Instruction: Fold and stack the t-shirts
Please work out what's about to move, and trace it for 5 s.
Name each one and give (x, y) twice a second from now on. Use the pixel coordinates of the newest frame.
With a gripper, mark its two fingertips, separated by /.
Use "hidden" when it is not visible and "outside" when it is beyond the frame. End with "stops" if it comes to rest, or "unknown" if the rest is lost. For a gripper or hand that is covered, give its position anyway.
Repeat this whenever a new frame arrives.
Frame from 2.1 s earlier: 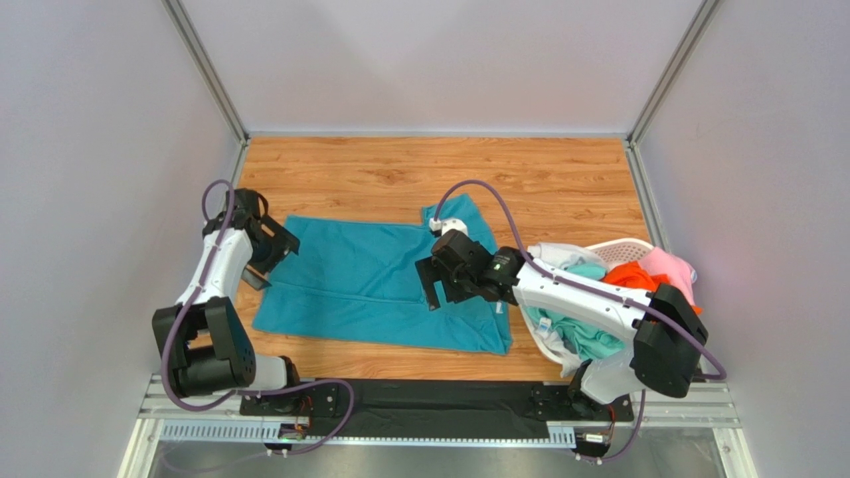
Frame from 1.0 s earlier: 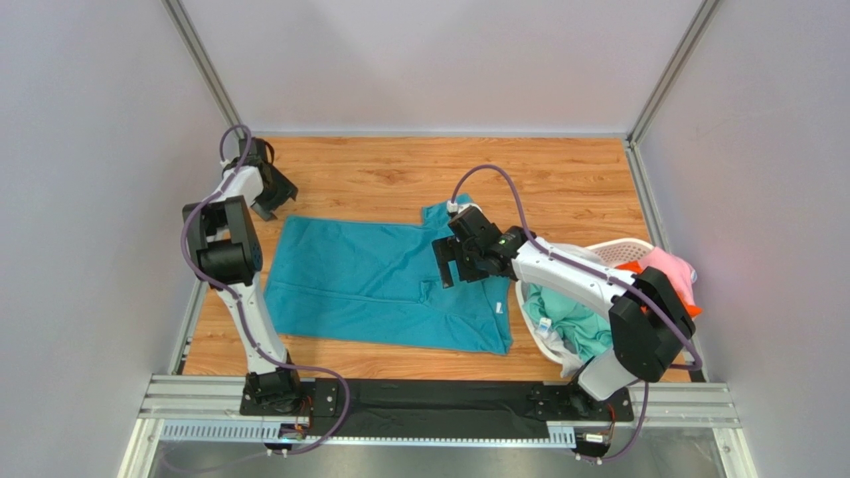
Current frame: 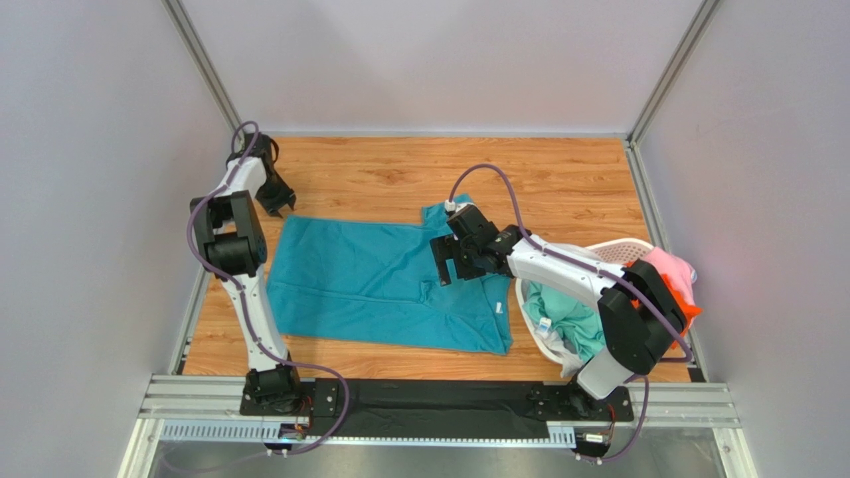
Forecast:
teal t-shirt: (392, 283) (392, 283) (392, 283) (392, 283) (392, 283) (392, 283) (392, 284) (391, 285) (389, 293) (387, 300) (386, 302)
robot's left gripper: (283, 216)/(293, 209) (290, 218)/(291, 218) (293, 229)/(293, 229) (290, 230)/(290, 230) (290, 230)/(290, 230) (290, 233)/(290, 233) (289, 235)/(289, 235) (284, 237)/(284, 237) (275, 246)/(275, 246) (270, 250)/(270, 250) (268, 253)/(268, 253)
robot's right gripper: (442, 278)/(477, 269) (443, 278)/(478, 268) (446, 269)/(482, 261) (451, 197)/(487, 198) (450, 189)/(482, 189) (457, 192)/(474, 193) (463, 202)/(464, 202) (467, 212)/(467, 212) (481, 241)/(482, 241) (484, 264)/(484, 264) (479, 291)/(479, 291)

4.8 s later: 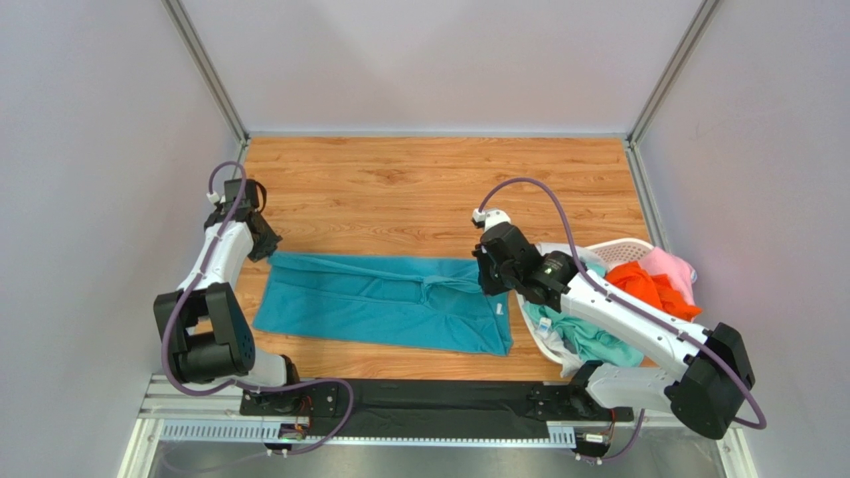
teal t-shirt: (386, 301) (385, 304) (385, 304) (384, 304) (383, 300) (386, 289) (391, 288) (404, 285) (414, 273) stops
robot's left gripper: (268, 253)/(268, 253) (267, 264)/(267, 264) (256, 277)/(284, 252) (301, 265)/(332, 246) (320, 295)/(351, 278) (335, 302)/(365, 285) (366, 320)/(396, 305) (400, 324)/(431, 312) (424, 305)/(455, 294) (423, 298)/(457, 295) (375, 310)/(411, 307)
robot's right gripper: (481, 280)/(481, 280) (474, 310)/(476, 310) (452, 333)/(486, 316) (443, 306)/(480, 301) (444, 313)/(480, 316) (439, 257)/(471, 266) (431, 215)/(461, 222) (409, 190)/(436, 198) (406, 170)/(429, 182) (416, 173)/(443, 181) (432, 184)/(466, 182)

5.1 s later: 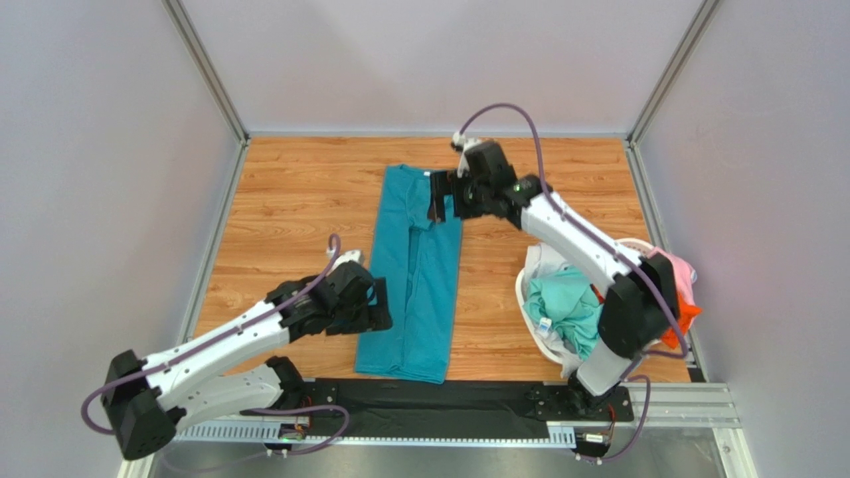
teal t-shirt: (413, 275) (413, 275) (413, 275) (413, 275) (414, 273) (416, 268) (418, 264) (418, 264) (418, 268) (417, 266) (417, 256)
robot's left gripper: (355, 327)/(391, 322) (337, 370)/(364, 364) (362, 370)/(362, 370) (362, 373)/(362, 373) (364, 368)/(364, 368) (374, 331)/(374, 331) (378, 319)/(378, 319) (377, 321)/(377, 321) (372, 327)/(372, 327) (361, 325)/(361, 325) (366, 286)/(366, 286)
robot's right gripper: (430, 215)/(465, 209) (437, 337)/(471, 320) (427, 374)/(457, 350) (438, 387)/(459, 370) (451, 375)/(454, 373) (450, 335)/(453, 333) (434, 365)/(441, 355) (433, 380)/(441, 364) (437, 379)/(438, 376) (441, 358)/(442, 356) (459, 298)/(460, 297)

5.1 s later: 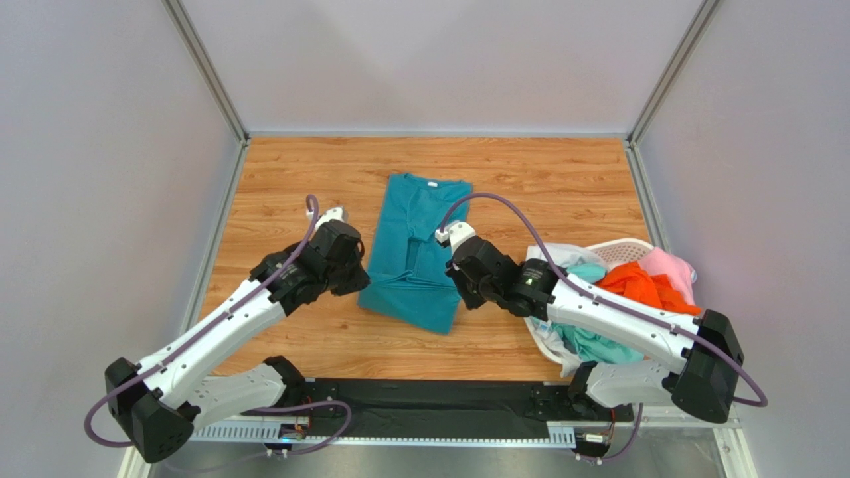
robot's left gripper: (368, 279)/(368, 279) (371, 252)/(371, 252) (374, 241)/(374, 241) (378, 240)/(378, 240) (360, 244)/(392, 231) (340, 268)/(373, 254) (316, 315)/(349, 297) (318, 319)/(350, 302) (323, 316)/(354, 299) (338, 301)/(367, 286) (361, 292)/(368, 289)
robot's right gripper: (460, 291)/(462, 290) (460, 260)/(462, 259) (458, 244)/(459, 243) (457, 243)/(459, 242) (441, 247)/(473, 230) (413, 255)/(443, 240) (366, 267)/(390, 252) (365, 253)/(389, 240) (372, 240)/(399, 228) (434, 236)/(471, 228) (450, 272)/(486, 264)

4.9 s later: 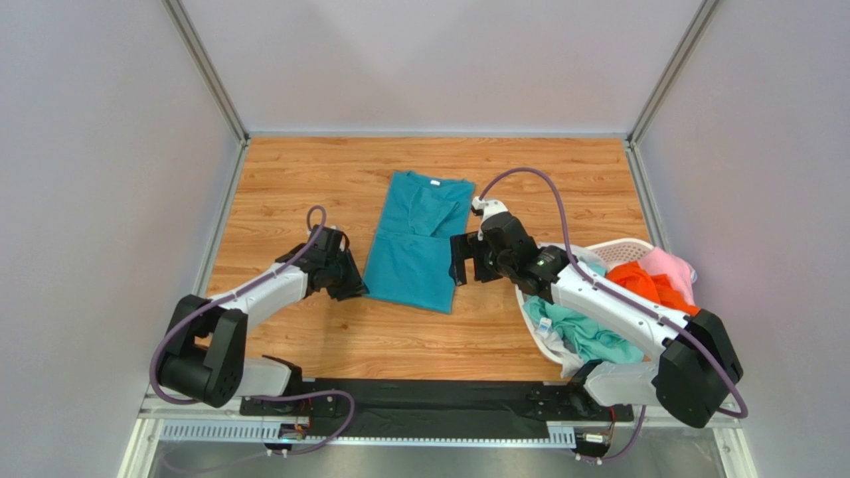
teal t-shirt: (418, 242) (417, 242) (413, 246) (412, 247) (410, 248) (412, 264) (406, 290) (405, 296) (408, 291) (415, 288) (421, 282)
robot's left gripper: (361, 293)/(368, 289) (362, 292)/(363, 292) (361, 300)/(361, 300) (360, 302)/(360, 302) (359, 304)/(359, 304) (352, 304)/(352, 304) (337, 296)/(337, 296) (338, 283)/(338, 283) (355, 259)/(355, 259) (376, 241)/(376, 241) (392, 232)/(392, 232)
robot's right gripper: (451, 272)/(486, 263) (447, 292)/(481, 281) (437, 320)/(469, 303) (432, 328)/(455, 316) (432, 322)/(444, 316) (438, 335)/(438, 335) (420, 350)/(420, 350) (420, 341)/(421, 341) (434, 317)/(435, 317) (451, 302)/(452, 302) (461, 293)/(462, 293)

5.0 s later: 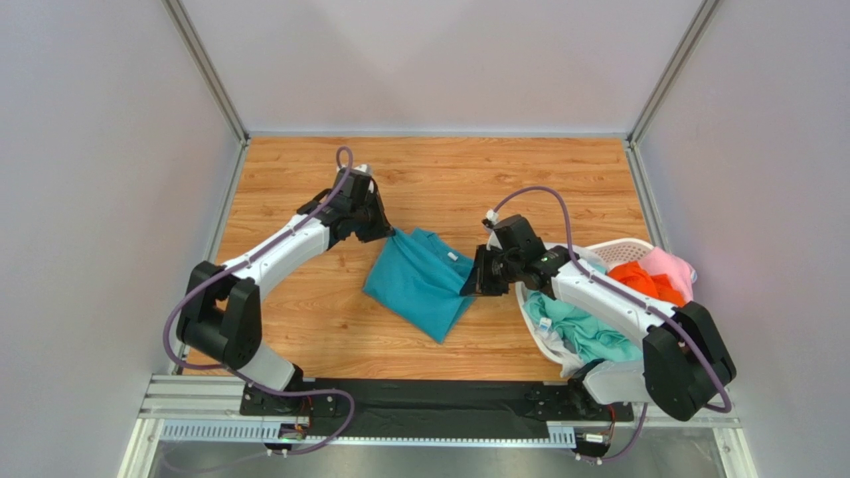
robot's left gripper: (393, 232)/(393, 232) (402, 229)/(402, 229) (392, 234)/(419, 228) (381, 220)/(413, 213) (397, 242)/(428, 236) (404, 253)/(435, 249) (398, 258)/(429, 253) (376, 252)/(410, 251) (365, 270)/(396, 267) (383, 272)/(400, 271) (398, 255)/(398, 255)
robot's right gripper: (462, 293)/(463, 293) (470, 290)/(473, 290) (463, 280)/(482, 282) (435, 280)/(464, 275) (435, 275)/(467, 273) (442, 268)/(474, 269) (452, 264)/(486, 263) (466, 277)/(502, 271) (472, 289)/(507, 282) (475, 291)/(509, 283) (479, 289)/(515, 281)

